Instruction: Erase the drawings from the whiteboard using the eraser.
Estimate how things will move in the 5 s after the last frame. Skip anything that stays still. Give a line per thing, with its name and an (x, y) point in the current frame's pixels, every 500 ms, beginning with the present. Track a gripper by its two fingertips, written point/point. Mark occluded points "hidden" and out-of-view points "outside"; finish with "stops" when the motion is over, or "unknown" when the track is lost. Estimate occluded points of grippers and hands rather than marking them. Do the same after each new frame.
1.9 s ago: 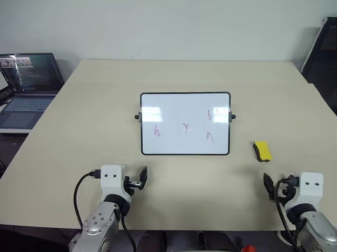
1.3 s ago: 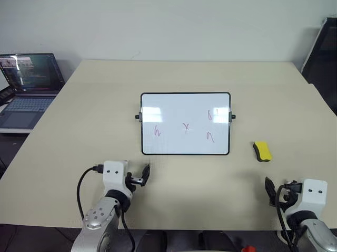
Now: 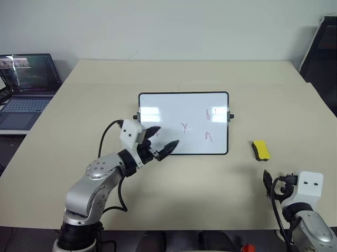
yellow and black eraser: (262, 151) (262, 151) (262, 151) (262, 151) (262, 151) (262, 150) (262, 148) (244, 120) (224, 108) (214, 105) (208, 102)
left gripper: (179, 140)/(161, 127) (198, 167)/(189, 143) (205, 171)/(199, 146) (205, 170)/(199, 145) (204, 168)/(197, 144) (203, 168)/(197, 143) (202, 154)/(191, 131) (200, 143)/(184, 124) (200, 138)/(184, 120) (198, 138)/(182, 120) (196, 138)/(180, 120)
right gripper: (265, 170)/(291, 174) (260, 160)/(285, 163) (251, 150)/(274, 149) (250, 148)/(273, 147) (250, 145)/(271, 144) (253, 144)/(268, 144) (253, 143)/(267, 143) (234, 116)/(250, 116) (215, 106)/(229, 103) (207, 105)/(220, 100) (201, 104)/(213, 98)

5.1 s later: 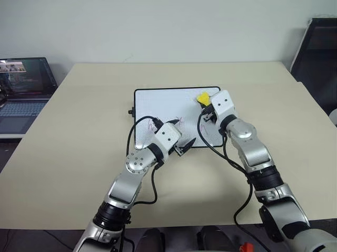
yellow and black eraser: (206, 102) (208, 120) (210, 119) (213, 113) (214, 121) (215, 130) (214, 139) (216, 145) (217, 143) (215, 133) (220, 143)
left gripper: (196, 138)/(180, 120) (195, 138)/(179, 120) (192, 147)/(176, 129) (189, 159)/(173, 140) (191, 157)/(175, 138) (193, 156)/(178, 136) stops
right gripper: (200, 104)/(212, 98) (201, 122)/(213, 115) (202, 120)/(214, 114) (204, 112)/(217, 108) (205, 122)/(218, 115) (207, 131)/(218, 123) (208, 141)/(217, 132) (210, 149)/(218, 140) (211, 146)/(220, 137) (209, 135)/(218, 127) (214, 145)/(223, 137)

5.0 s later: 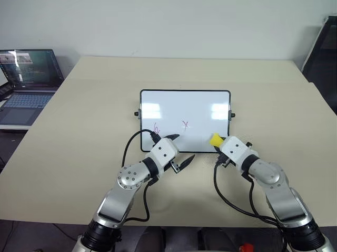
yellow and black eraser: (220, 143) (223, 128) (221, 126) (204, 119) (186, 116) (191, 117) (195, 118) (193, 130) (195, 130) (198, 129) (183, 123)
left gripper: (195, 154)/(180, 135) (195, 153)/(180, 134) (185, 152)/(170, 134) (181, 154)/(163, 137) (175, 153)/(157, 137) (177, 152)/(159, 136) (179, 151)/(161, 134) (179, 153)/(161, 136) (178, 154)/(160, 137) (168, 153)/(149, 138) (160, 153)/(138, 140)
right gripper: (214, 145)/(223, 137) (216, 129)/(225, 120) (213, 127)/(223, 118) (197, 121)/(206, 112) (181, 120)/(189, 110) (185, 120)/(193, 111) (189, 120)/(197, 111) (187, 132)/(195, 123) (189, 134)/(197, 124) (192, 132)/(200, 123) (177, 126)/(185, 116)

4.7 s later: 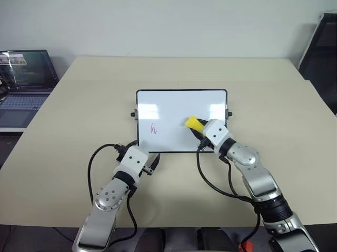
yellow and black eraser: (195, 125) (174, 121) (160, 125) (156, 133) (154, 114) (161, 126) (195, 131) (240, 134) (261, 143) (259, 146) (259, 147)
left gripper: (160, 153)/(138, 140) (160, 153)/(138, 140) (159, 154)/(137, 142) (158, 156)/(135, 146) (157, 157)/(135, 147) (160, 155)/(138, 144) (178, 150)/(159, 134) (203, 155)/(192, 133) (215, 167)/(212, 140) stops
right gripper: (190, 128)/(197, 119) (169, 125)/(176, 115) (155, 129)/(160, 118) (152, 137)/(153, 126) (150, 118)/(153, 107) (157, 130)/(161, 119) (190, 134)/(198, 125) (234, 135)/(246, 128) (254, 141)/(267, 137) (250, 143)/(264, 141) (249, 144)/(267, 142)

